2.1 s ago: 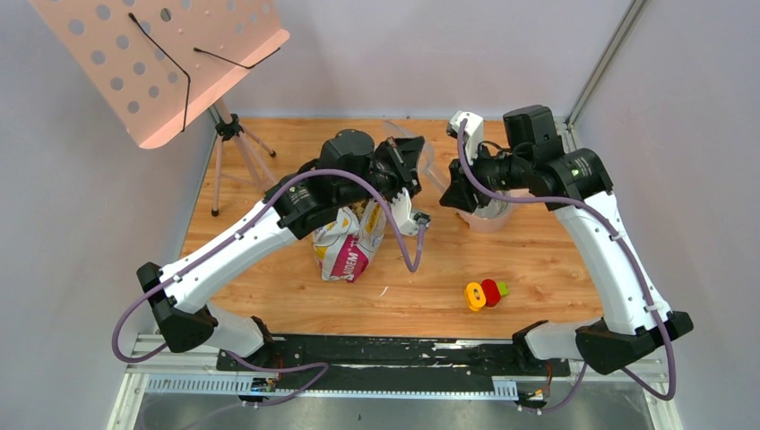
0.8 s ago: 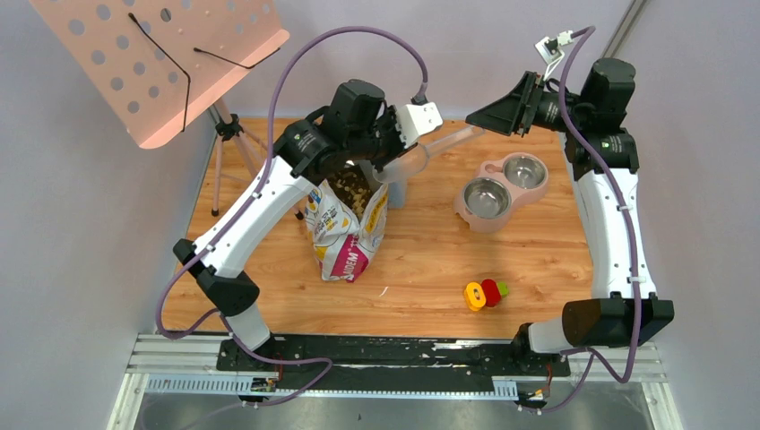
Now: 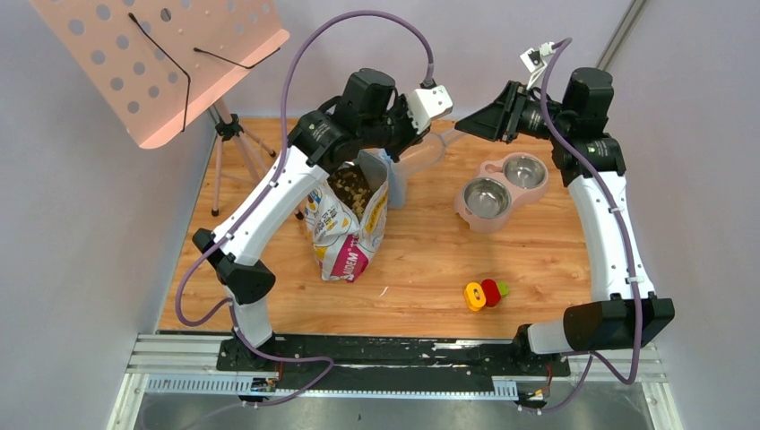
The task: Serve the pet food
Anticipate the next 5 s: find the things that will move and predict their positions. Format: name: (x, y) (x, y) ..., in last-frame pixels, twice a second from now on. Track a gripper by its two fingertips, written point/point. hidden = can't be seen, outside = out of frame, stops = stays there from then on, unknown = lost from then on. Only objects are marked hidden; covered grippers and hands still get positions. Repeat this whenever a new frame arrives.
clear plastic scoop: (432, 148) (435, 150) (435, 151) (435, 153) (430, 131) (384, 142) (363, 159) (354, 170) hidden (354, 185) (355, 178)
robot's left gripper: (422, 139)/(422, 139) (424, 139)/(424, 139) (424, 141)/(424, 141) (423, 141)/(423, 142) (322, 97)/(350, 125) (290, 161)/(314, 167) (311, 151)/(329, 158) (329, 165)/(336, 168) (329, 163)/(340, 168) (327, 152)/(339, 159) (313, 139)/(327, 151)
robot's right gripper: (455, 124)/(461, 124) (455, 127)/(459, 127) (455, 132)/(459, 131) (455, 136)/(458, 135) (456, 116)/(459, 114) (386, 132)/(391, 128) (366, 153)/(371, 148) (357, 177)/(362, 171) (359, 190)/(364, 185) (368, 169)/(371, 169) (409, 138)/(410, 142)

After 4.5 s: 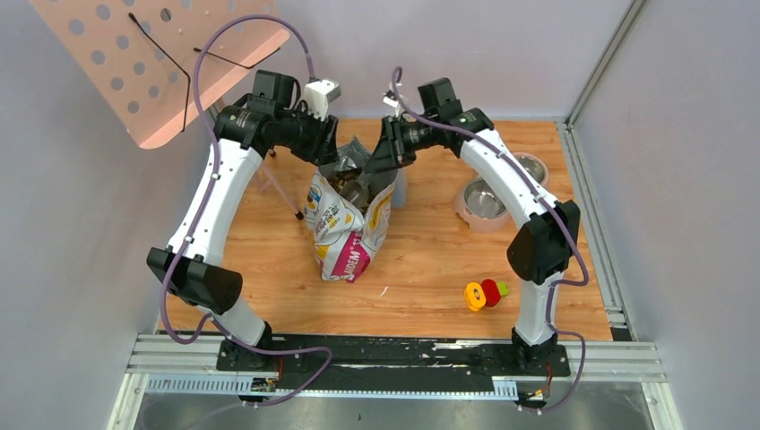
clear plastic scoop: (354, 185) (355, 178) (356, 171) (352, 181) (352, 189) (356, 189) (363, 176) (369, 170) (375, 166) (379, 167) (383, 170)
robot's left gripper: (327, 153)/(339, 160) (313, 139)/(327, 152) (318, 139)/(333, 154) (309, 149)/(329, 163) (291, 152)/(313, 163) (297, 153)/(318, 164) (300, 154)/(320, 167) (308, 158)/(324, 174) (314, 161)/(329, 178) (316, 161)/(331, 178) (311, 168)/(325, 187)
robot's right gripper: (367, 170)/(371, 170) (409, 137)/(410, 142) (390, 138)/(393, 138) (357, 180)/(360, 174) (355, 195)/(359, 190) (362, 185)/(366, 185) (379, 152)/(382, 155) (398, 139)/(400, 143) (394, 140)/(398, 143) (394, 142)/(398, 145) (410, 138)/(411, 144)

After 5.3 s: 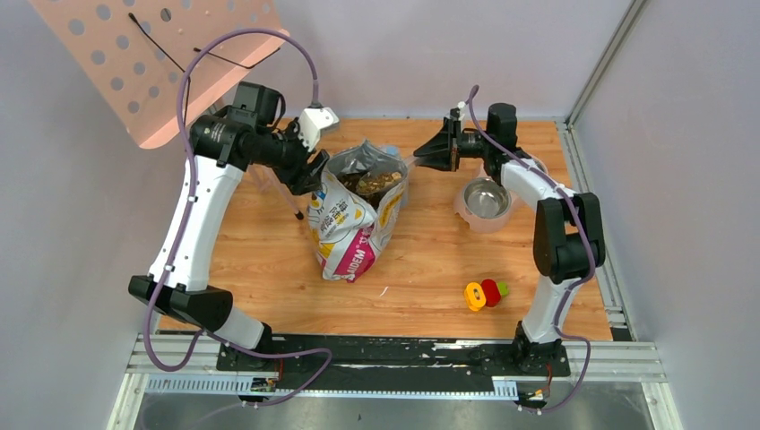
clear plastic scoop: (388, 177) (394, 165) (447, 153) (482, 162) (514, 171) (522, 184) (525, 195) (524, 198) (504, 189) (467, 156) (429, 123)
robot's left gripper: (308, 169)/(321, 188) (311, 166)/(324, 185) (321, 158)/(334, 175) (328, 153)/(340, 169) (329, 153)/(342, 169) (331, 152)/(343, 168) (331, 148)/(344, 166) (329, 148)/(342, 166) (332, 148)/(344, 166) (333, 148)/(346, 166) (328, 141)/(342, 160)
robot's right gripper: (414, 153)/(414, 159) (420, 141)/(420, 146) (477, 137)/(476, 142) (521, 152)/(519, 158) (545, 166)/(543, 171) (554, 181)/(553, 186) (553, 193)/(553, 198) (551, 192)/(553, 197) (535, 185)/(540, 189) (527, 171)/(533, 173) (481, 99)/(488, 96)

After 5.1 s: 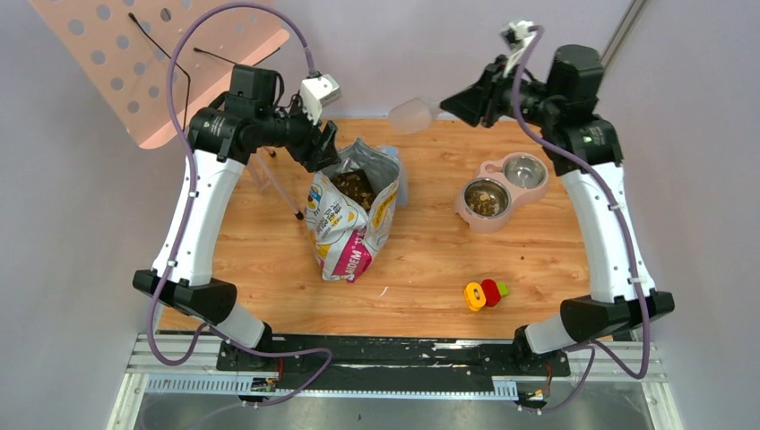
clear plastic scoop: (419, 114) (373, 151) (354, 172) (354, 180) (354, 188) (355, 194) (361, 185) (378, 175) (381, 174) (397, 158) (424, 147)
robot's left gripper: (325, 141)/(341, 160) (311, 150)/(327, 171) (310, 149)/(326, 170) (310, 151)/(326, 172) (309, 151)/(325, 172) (311, 151)/(327, 172) (314, 151)/(329, 171) (309, 158)/(323, 180) stops
robot's right gripper: (443, 103)/(449, 99) (389, 146)/(392, 140) (360, 174)/(364, 168) (354, 190)/(358, 184) (355, 192)/(358, 187) (354, 185)/(357, 183) (375, 167)/(377, 168) (403, 149)/(404, 153) (407, 148)/(408, 155) (425, 133)/(425, 140) (447, 126)/(446, 133)

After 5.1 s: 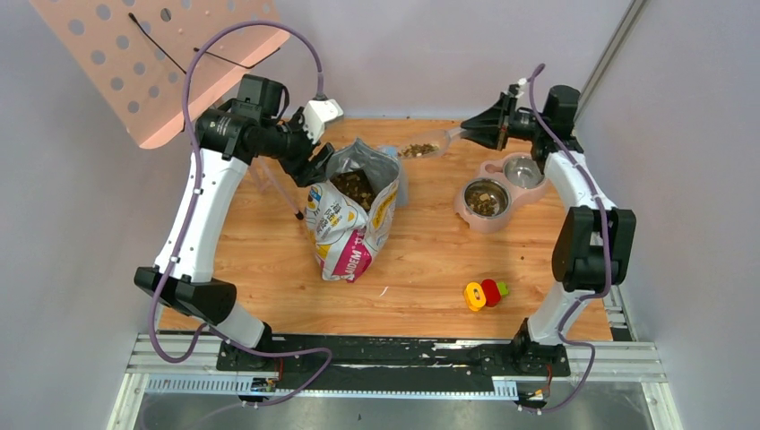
clear plastic scoop: (431, 144) (486, 154) (515, 171) (524, 187) (513, 187) (499, 180) (489, 141) (408, 143) (378, 156) (356, 171) (344, 178)
robot's left gripper: (312, 157)/(326, 178) (316, 157)/(329, 178) (318, 157)/(330, 179) (313, 167)/(325, 190) (313, 168)/(325, 191) (315, 168)/(327, 191) (321, 148)/(335, 166) (330, 150)/(340, 159) (340, 158)/(340, 158) stops
robot's right gripper: (461, 125)/(460, 131) (524, 139)/(522, 145) (547, 163)/(546, 168) (551, 174)/(554, 178) (530, 174)/(535, 177) (506, 170)/(513, 167) (503, 137)/(510, 135) (428, 128)/(431, 123) (387, 146)/(390, 140) (358, 176)/(361, 169) (355, 187)/(357, 180)

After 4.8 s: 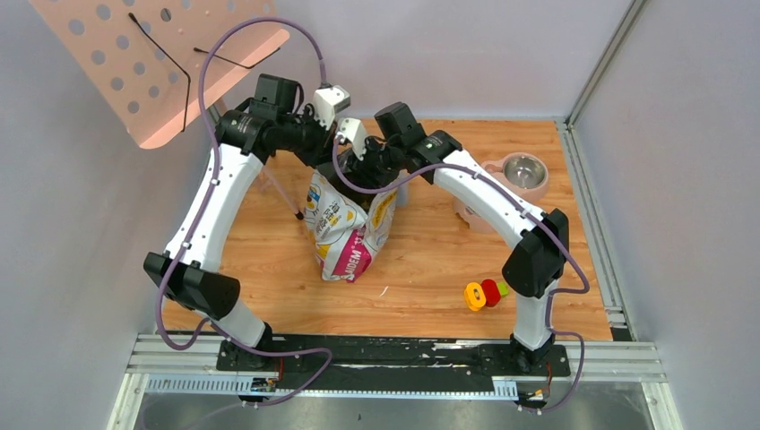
clear plastic scoop: (344, 178) hidden hidden (351, 193) (360, 180) (371, 170) (376, 168) (382, 161) (410, 148) (465, 130) (508, 118)
robot's left gripper: (337, 159)/(337, 159) (332, 159)/(332, 159) (333, 160)/(333, 160) (334, 159)/(334, 159) (333, 159)/(333, 159) (333, 160)/(333, 160) (333, 160)/(333, 160) (332, 160)/(332, 160) (332, 159)/(332, 159) (328, 142)/(334, 150) (327, 144)/(335, 153)
robot's right gripper: (356, 184)/(358, 177) (356, 193)/(360, 187) (356, 195)/(360, 190) (358, 192)/(361, 190) (375, 159)/(378, 160) (393, 141)/(396, 145) (402, 142)/(404, 147) (407, 136)/(407, 142) (439, 124)/(439, 131) (498, 114)/(496, 121) (545, 110)/(543, 117)

